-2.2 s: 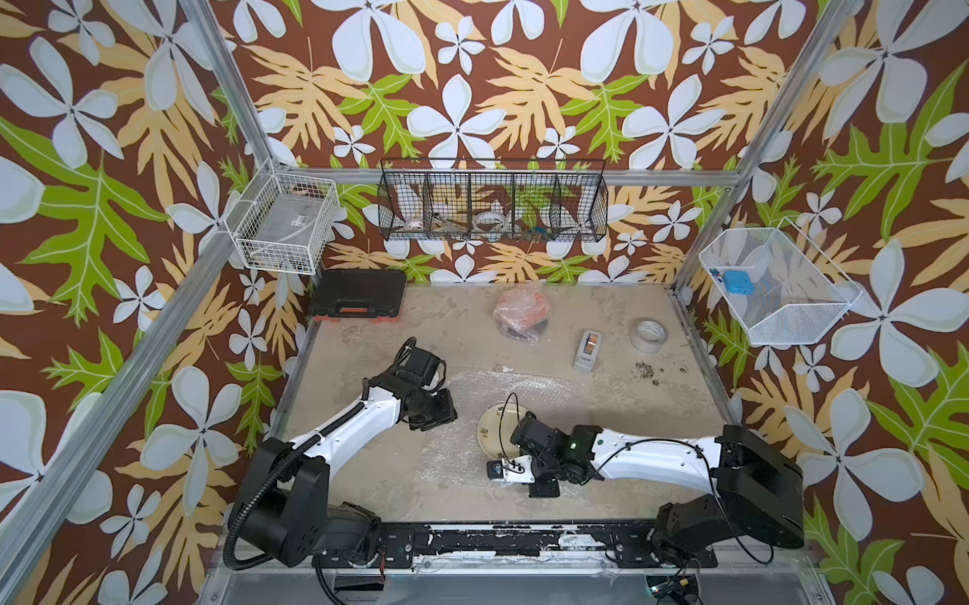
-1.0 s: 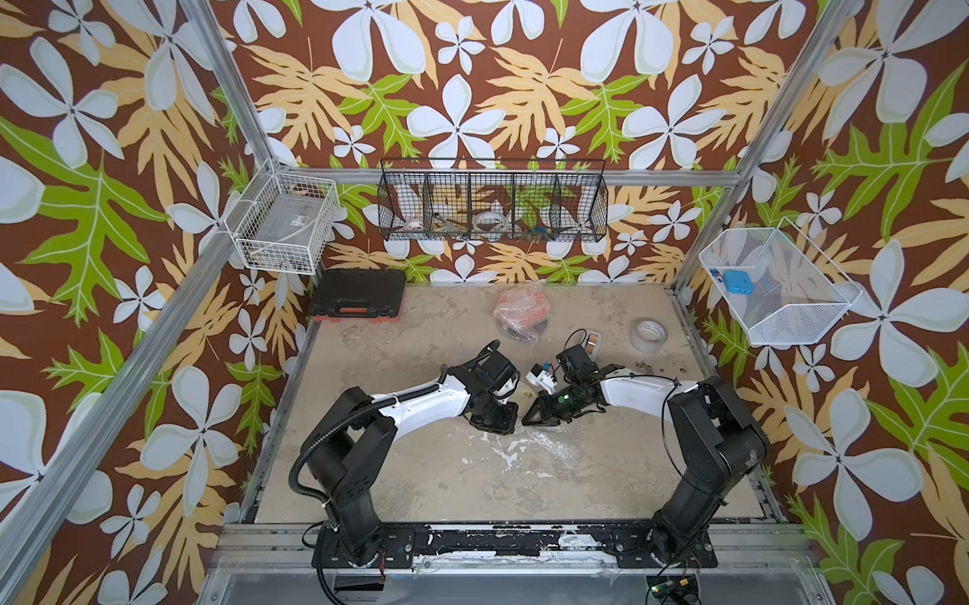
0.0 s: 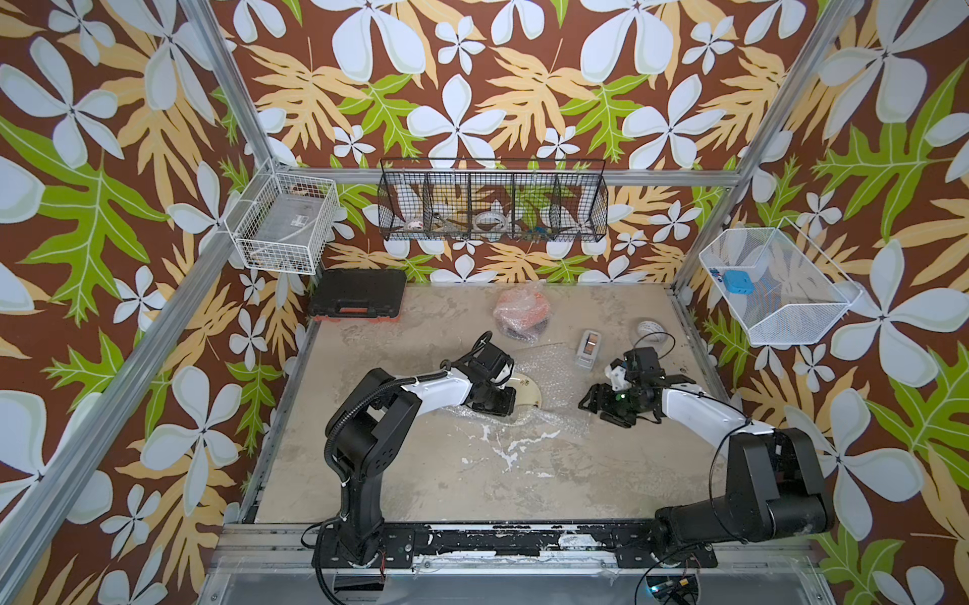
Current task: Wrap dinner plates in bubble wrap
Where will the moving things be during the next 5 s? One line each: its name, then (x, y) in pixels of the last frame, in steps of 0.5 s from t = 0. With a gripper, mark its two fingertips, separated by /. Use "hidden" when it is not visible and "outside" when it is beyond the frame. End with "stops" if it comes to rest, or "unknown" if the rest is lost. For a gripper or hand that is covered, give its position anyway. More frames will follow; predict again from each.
clear bubble wrap sheet: (522, 393) (522, 393) (517, 389) (514, 389) (515, 394) (515, 397) (519, 395) (510, 392) (497, 397) (487, 402) (481, 403)
robot's left gripper: (507, 414)/(510, 414) (509, 414)/(510, 414) (511, 414)/(511, 414) (500, 397)/(500, 397) (510, 430)/(510, 430) (511, 427)/(512, 427) (511, 428)/(511, 428) (506, 425)/(506, 425) (502, 427)/(502, 427) (499, 379)/(505, 378) (501, 412)/(502, 412)
robot's right gripper: (578, 406)/(598, 416) (570, 410)/(570, 410) (513, 392)/(514, 393) (512, 414)/(513, 414) (513, 417)/(514, 417) (551, 366)/(566, 376) (562, 372)/(578, 379) (541, 373)/(542, 373) (503, 426)/(504, 426) (504, 428)/(504, 428) (507, 412)/(513, 414)

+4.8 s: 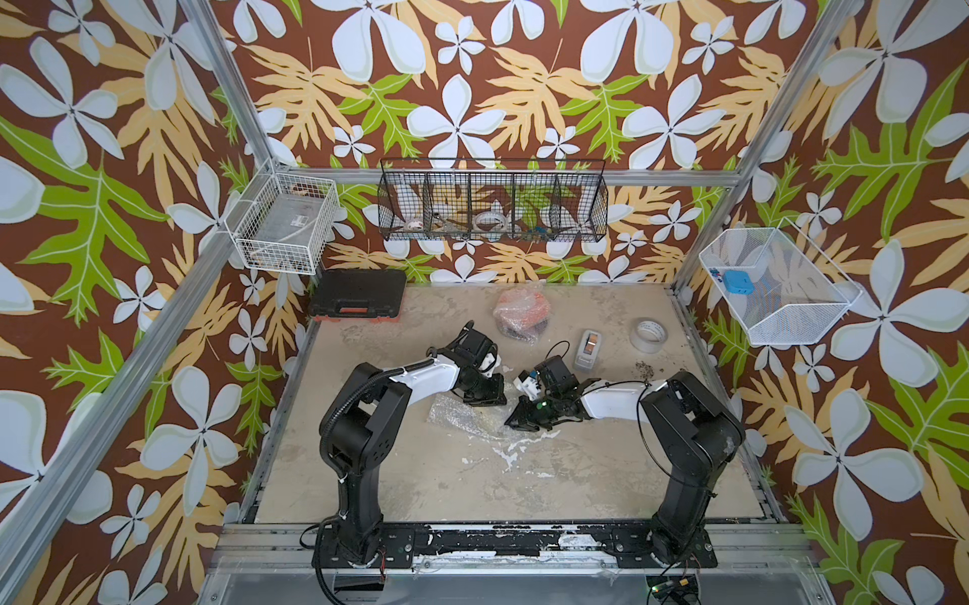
clear bubble wrap sheet: (481, 404) (481, 402) (480, 401) (480, 401) (482, 403) (501, 405) (505, 409) (504, 410) (502, 418) stops
robot's left gripper: (504, 403)/(507, 402) (503, 413)/(503, 413) (461, 364)/(475, 361) (436, 368)/(445, 362) (471, 341)/(471, 340) (504, 422)/(504, 422) (507, 432)/(507, 432) (504, 433)/(504, 433) (496, 431)/(500, 431) (464, 373)/(482, 371) (442, 371)/(462, 369)
robot's right gripper: (506, 426)/(507, 426) (504, 410)/(506, 410) (508, 424)/(508, 424) (508, 424)/(508, 425) (499, 427)/(500, 427) (500, 419)/(500, 419) (511, 412)/(511, 413) (502, 403)/(502, 404) (515, 434)/(515, 434) stops

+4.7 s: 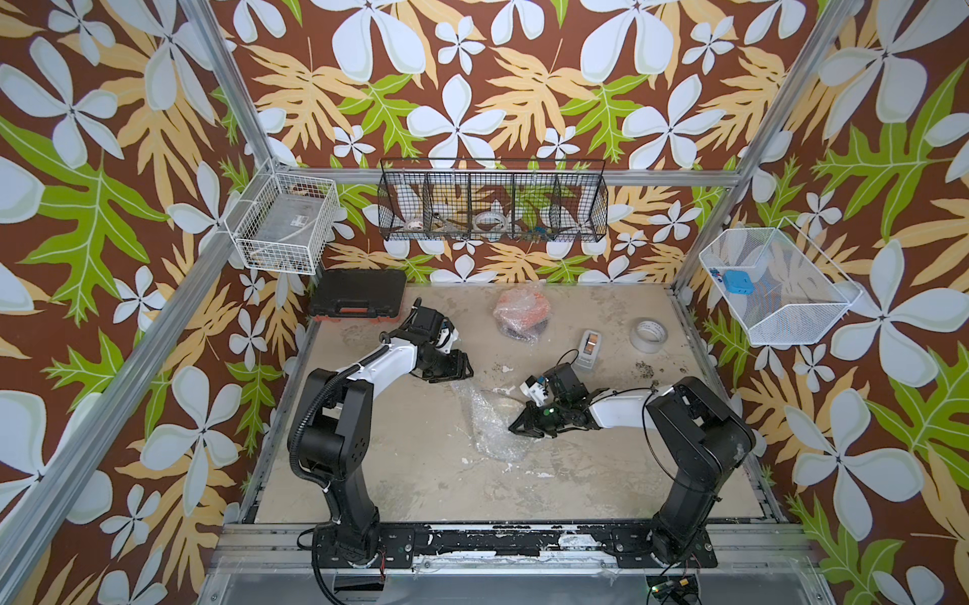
clear bubble wrap sheet: (497, 420) (499, 423) (502, 426) (503, 431) (504, 436) stops
robot's left gripper: (455, 376)/(473, 373) (446, 375)/(458, 373) (482, 387)/(483, 387) (516, 438)/(516, 438) (512, 447)/(512, 447) (509, 448)/(509, 448) (513, 414)/(518, 413) (507, 433)/(508, 433) (507, 434)/(508, 433) (499, 434)/(505, 433) (506, 446)/(506, 446)
robot's right gripper: (512, 434)/(512, 435) (512, 435)/(512, 435) (512, 435)/(512, 435) (511, 438)/(512, 438) (523, 411)/(528, 412) (508, 438)/(509, 438) (509, 445)/(509, 445) (518, 435)/(518, 435) (507, 457)/(507, 457) (508, 457)/(509, 457) (526, 420)/(532, 420)

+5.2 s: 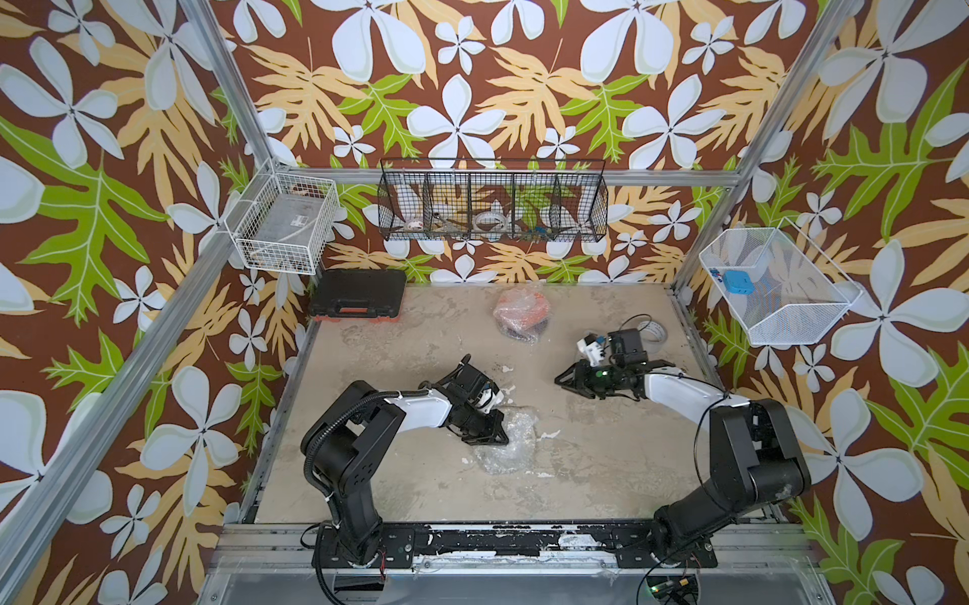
robot's right gripper: (555, 380)/(562, 385) (593, 347)/(598, 354) (589, 352)/(593, 359) (591, 345)/(597, 352) (581, 349)/(585, 356) (584, 353)/(585, 354) (585, 351)/(585, 352) (577, 372)/(577, 372) (569, 420)/(570, 421) (567, 428)/(570, 435) (588, 368)/(593, 376)

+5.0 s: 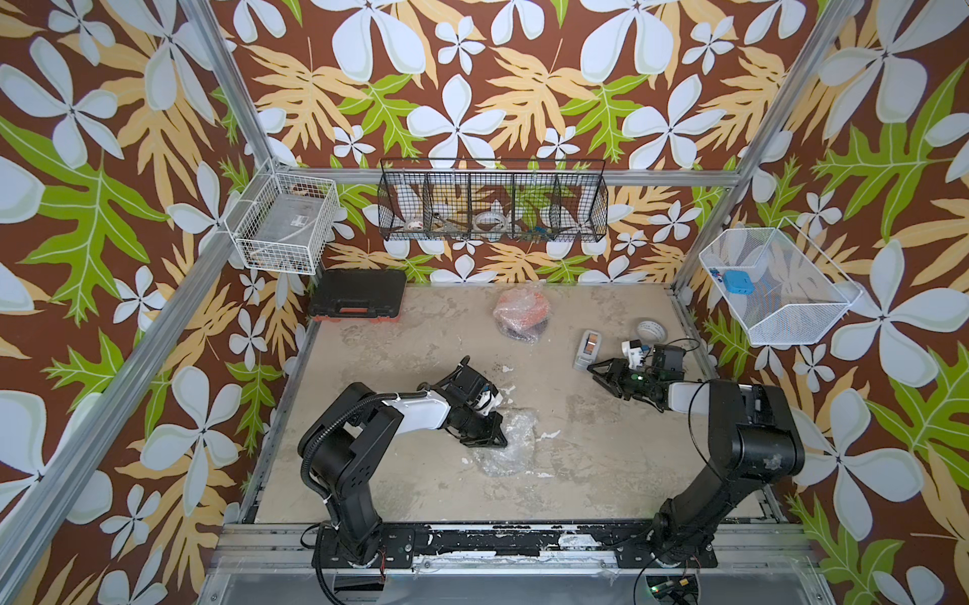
robot's right gripper: (588, 368)/(593, 376) (582, 363)/(585, 370) (580, 363)/(582, 367) (581, 365)/(581, 365) (583, 373)/(583, 373) (582, 360)/(582, 360) (560, 382)/(560, 382) (532, 466)/(532, 466) (492, 449)/(492, 449) (487, 418)/(487, 418) (485, 419)/(488, 417)

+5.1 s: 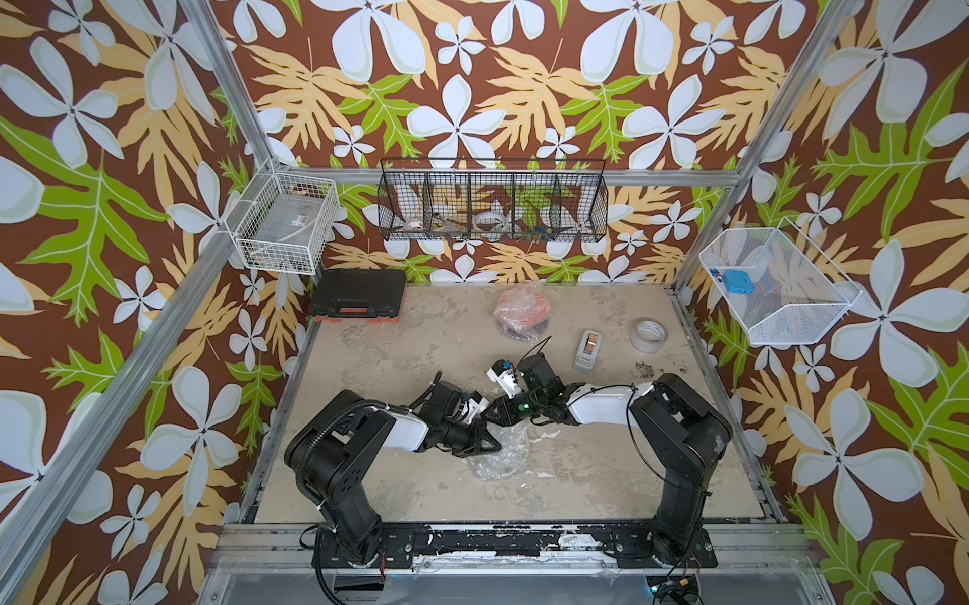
cream dinner plate: (498, 448) (499, 448) (499, 449) (499, 449) (498, 449) (498, 449) (499, 448) (498, 442) (513, 415) (519, 401) (519, 399)
clear bubble wrap sheet: (498, 449) (499, 449) (499, 449) (499, 449) (498, 449) (498, 449) (499, 449) (498, 443) (513, 416) (519, 401) (519, 399)
robot's left gripper: (500, 450)/(500, 450) (500, 454)/(500, 454) (501, 453)/(501, 453) (501, 452)/(501, 452) (501, 452)/(501, 452) (501, 453)/(501, 453) (500, 456)/(500, 456) (499, 453)/(499, 453) (492, 403)/(501, 401) (425, 387)/(453, 376) (369, 369)/(401, 354)
robot's right gripper: (483, 415)/(489, 412) (506, 389)/(518, 387) (492, 422)/(492, 422) (502, 424)/(502, 424) (508, 440)/(509, 440) (516, 459)/(522, 460) (514, 472)/(525, 479) (513, 464)/(514, 465) (528, 428)/(528, 429) (558, 385)/(586, 396) (617, 361)/(650, 373)

